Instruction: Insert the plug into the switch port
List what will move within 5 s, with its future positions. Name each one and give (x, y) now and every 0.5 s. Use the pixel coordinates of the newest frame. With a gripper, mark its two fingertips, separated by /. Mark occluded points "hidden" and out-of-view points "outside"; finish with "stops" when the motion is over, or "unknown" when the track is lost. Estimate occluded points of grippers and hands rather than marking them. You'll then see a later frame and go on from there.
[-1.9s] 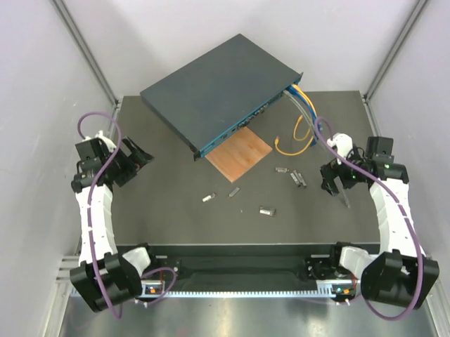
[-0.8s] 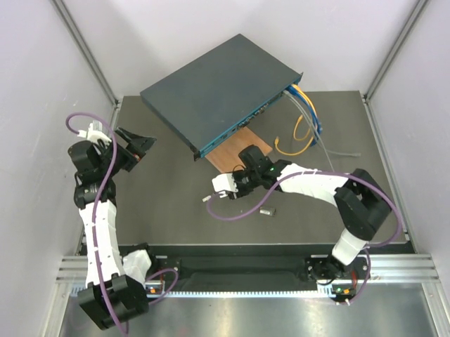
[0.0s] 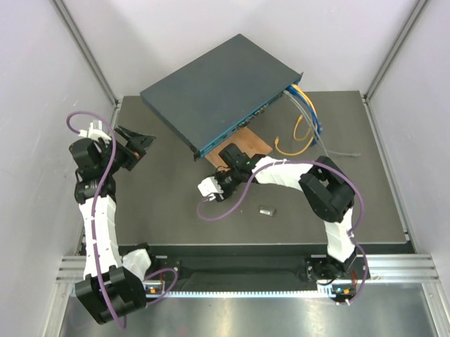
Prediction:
small silver transceiver plug: (209, 198) (209, 198) (210, 199) (213, 203) (224, 208) (238, 207) (259, 188) (270, 180) (270, 181) (271, 180) (266, 178)
robot's left gripper: (145, 151)/(154, 137) (144, 151)/(154, 138) (142, 148)/(152, 135) (142, 148)/(152, 135) (138, 142)/(151, 131) (143, 134)/(160, 137) (219, 137)/(228, 163) (256, 166)/(252, 189) (262, 178)/(259, 191) (262, 186)/(262, 186) (263, 180)/(263, 180)
robot's right gripper: (214, 197)/(209, 189) (213, 202)/(207, 195) (213, 201)/(208, 196) (215, 202)/(215, 202) (227, 209)/(226, 209) (241, 205)/(240, 204) (270, 170)/(270, 169) (268, 182)/(268, 182) (264, 184)/(264, 184) (266, 185)/(265, 177) (288, 160)/(299, 132)

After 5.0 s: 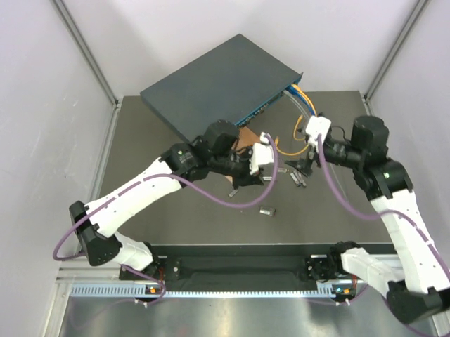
small silver transceiver plug: (266, 178) (269, 174) (272, 173) (272, 173) (280, 160) (282, 139) (279, 120) (275, 113) stops
robot's left gripper: (264, 181)/(264, 181) (265, 175)/(265, 176) (269, 178)/(269, 178) (268, 176)/(270, 178) (218, 97)/(229, 104) (149, 120)/(154, 109) (158, 134)/(160, 120) (174, 132)/(176, 119) (182, 132)/(184, 120) stops
robot's right gripper: (286, 159)/(298, 131) (291, 181)/(295, 151) (274, 179)/(274, 169) (274, 171)/(274, 171) (282, 165)/(283, 165) (288, 134)/(288, 134) (283, 118)/(284, 118) (275, 120)/(275, 119) stops

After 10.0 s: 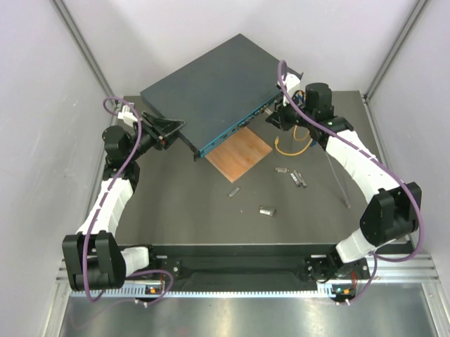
robot's left gripper: (183, 129)/(184, 122) (183, 129)/(184, 122) (183, 129)/(184, 121) (183, 129)/(184, 121) (183, 129)/(184, 121) (183, 129)/(184, 121) (182, 129)/(184, 121) (182, 129)/(183, 121) (175, 128)/(179, 116) (163, 125)/(166, 113) (162, 125)/(164, 113)
robot's right gripper: (268, 118)/(268, 118) (263, 114)/(264, 114) (259, 123)/(268, 116) (275, 126)/(278, 124) (273, 118)/(273, 118) (266, 113)/(266, 113) (263, 112)/(263, 112) (263, 116)/(268, 112) (274, 169)/(282, 149) (257, 204)/(258, 186) (238, 198)/(234, 181)

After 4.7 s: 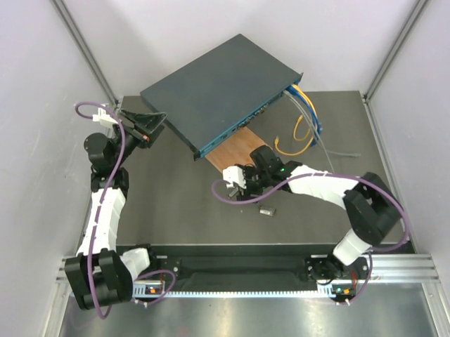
small silver transceiver plug: (234, 192) hidden hidden hidden hidden hidden (278, 143) stops
robot's left gripper: (162, 125)/(165, 113) (161, 125)/(164, 114) (161, 126)/(164, 114) (156, 114)/(160, 105) (173, 108)/(179, 106) (249, 125)/(256, 126) (267, 145)/(272, 144) (272, 146)/(276, 145) (275, 142)/(278, 142) (277, 142)/(277, 142) (270, 137)/(270, 137)
robot's right gripper: (241, 200)/(240, 182) (235, 196)/(232, 185) (234, 197)/(232, 193) (240, 203)/(240, 203) (249, 180)/(249, 180) (277, 150)/(277, 149) (282, 142)/(282, 141) (279, 140)/(279, 140) (279, 143)/(279, 143) (278, 149)/(280, 141) (293, 164)/(302, 140)

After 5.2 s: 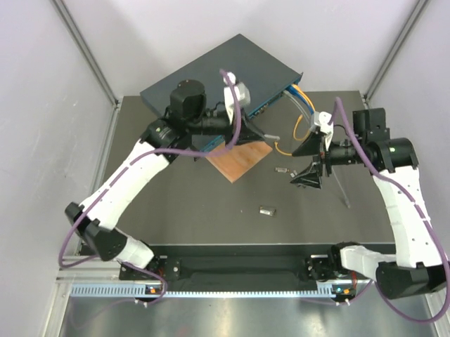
small silver transceiver plug: (271, 137) (255, 186) (255, 191) (265, 178) (274, 165) (284, 151) (284, 117) (279, 107) (275, 104) stops
robot's left gripper: (265, 137)/(265, 137) (249, 187)/(249, 187) (249, 193)/(249, 193) (252, 190)/(252, 190) (257, 180)/(248, 194) (234, 86)/(248, 110) (147, 112)/(159, 100) (156, 129)/(164, 113) (168, 123)/(171, 114) stops
robot's right gripper: (290, 178)/(293, 155) (283, 191)/(280, 174) (263, 200)/(260, 184) (258, 195)/(257, 188) (259, 190)/(259, 190) (287, 157)/(288, 157) (294, 114)/(294, 114) (285, 119)/(286, 119) (281, 113)/(281, 112) stops

